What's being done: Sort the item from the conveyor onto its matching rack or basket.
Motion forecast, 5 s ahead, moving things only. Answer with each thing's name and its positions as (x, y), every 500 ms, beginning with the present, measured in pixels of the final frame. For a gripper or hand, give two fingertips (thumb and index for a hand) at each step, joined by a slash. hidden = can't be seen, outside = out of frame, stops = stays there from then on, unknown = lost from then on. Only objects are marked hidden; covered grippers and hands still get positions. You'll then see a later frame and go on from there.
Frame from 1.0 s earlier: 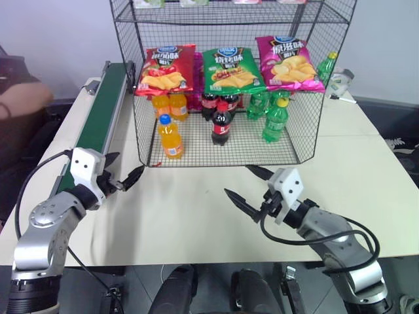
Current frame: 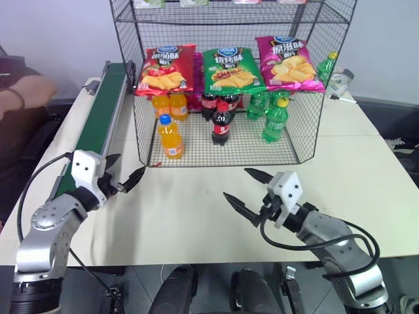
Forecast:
orange soda bottle: (171, 138) (171, 138) (164, 139) (132, 102) (100, 56) (98, 67) (93, 78) (87, 92) (79, 105) (71, 121) (63, 138)
left gripper: (121, 154)/(146, 166) (120, 155)/(145, 167) (119, 154)/(144, 166) (92, 155)/(129, 162) (60, 157)/(110, 159) (31, 160)/(86, 158) (27, 160)/(83, 156) (26, 159)/(81, 154) (27, 156)/(82, 150) (30, 157)/(83, 152) (33, 155)/(77, 149)
right gripper: (223, 192)/(244, 168) (221, 189)/(242, 165) (219, 190)/(241, 166) (216, 189)/(237, 165) (212, 189)/(232, 164) (212, 186)/(232, 161) (211, 182)/(230, 158) stops
human hand: outside (156, 116)/(162, 131) (155, 119)/(159, 130) (119, 81)/(125, 86) (81, 37)/(92, 37) (81, 50)/(92, 47) outside outside outside outside outside

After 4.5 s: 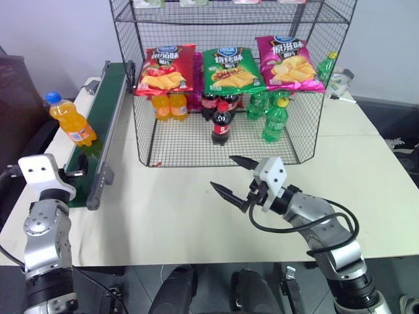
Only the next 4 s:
orange soda bottle: (71, 121) (63, 138) (56, 156) (87, 144) (129, 130) (147, 131) (166, 133) (177, 133) (175, 133)
left gripper: (30, 157)/(83, 152) (33, 155)/(77, 149) (35, 153)/(71, 147) (69, 140)/(99, 137) (112, 124)/(138, 125) (133, 126)/(157, 126) (153, 127)/(176, 126) (162, 127)/(185, 127) (150, 126)/(175, 132)
right gripper: (209, 181)/(229, 156) (208, 182)/(228, 157) (206, 183)/(226, 158) (207, 182)/(227, 158) (209, 181)/(228, 157) (219, 181)/(240, 158) (229, 180)/(251, 158) (234, 180)/(257, 158) (230, 179)/(253, 156)

